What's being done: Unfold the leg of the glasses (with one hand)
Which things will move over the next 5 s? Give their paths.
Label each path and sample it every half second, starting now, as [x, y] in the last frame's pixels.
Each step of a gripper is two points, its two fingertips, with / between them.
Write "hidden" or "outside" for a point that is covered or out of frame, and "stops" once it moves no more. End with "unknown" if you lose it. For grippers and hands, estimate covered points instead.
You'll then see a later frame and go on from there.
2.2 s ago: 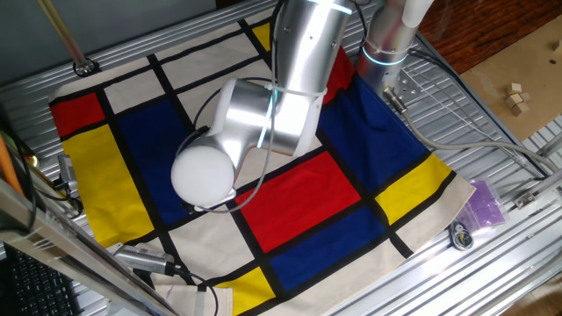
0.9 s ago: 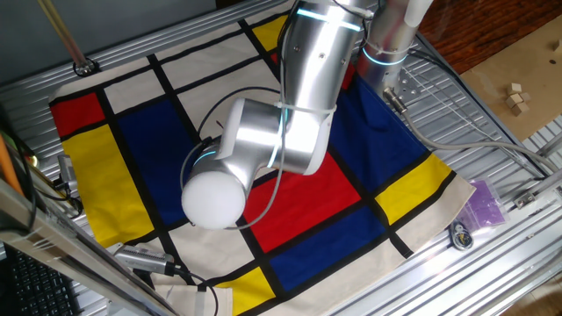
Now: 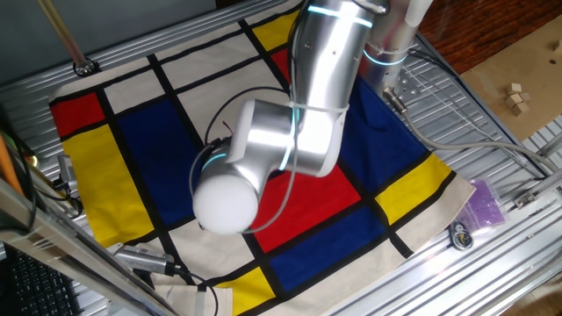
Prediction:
gripper: [235, 138]/[235, 138] [236, 140]/[236, 140] [237, 139]/[237, 139] [237, 140]/[237, 140] [238, 140]/[237, 141] [239, 140]/[238, 140] [238, 140]/[238, 140] [241, 139]/[235, 142] [240, 131]/[234, 134] [242, 125]/[235, 127] [245, 123]/[238, 124]

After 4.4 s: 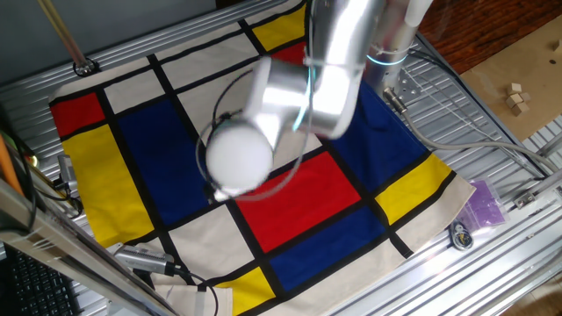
gripper: [241, 128]/[234, 131] [243, 125]/[236, 126] [246, 123]/[239, 123] [248, 127]/[241, 127] [246, 136]/[240, 135] [243, 143]/[236, 143] [243, 146]/[236, 146] [242, 141]/[235, 141] [242, 141]/[235, 142] [242, 142]/[235, 143] [246, 152]/[239, 152]

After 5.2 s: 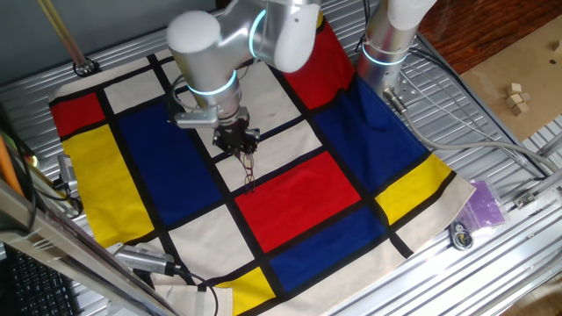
gripper: [249, 158]/[242, 158] [252, 163]/[245, 163] [253, 163]/[246, 163] [254, 163]/[247, 163] [254, 164]/[247, 164] [255, 165]/[248, 165] [255, 165]/[248, 165] [252, 164]/[252, 164] [250, 158]/[250, 158] [249, 152]/[249, 152] [247, 148]/[247, 148]

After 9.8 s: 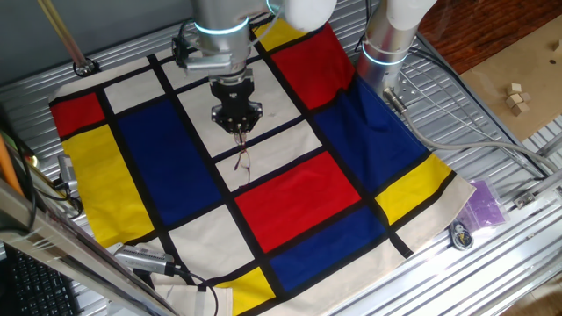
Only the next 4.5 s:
gripper: [242, 140]/[242, 140] [241, 141]/[241, 141] [241, 141]/[241, 141] [237, 144]/[236, 144] [238, 143]/[234, 144] [241, 142]/[234, 144] [245, 137]/[242, 138] [246, 143]/[246, 143] [250, 153]/[250, 153] [252, 158]/[252, 158]

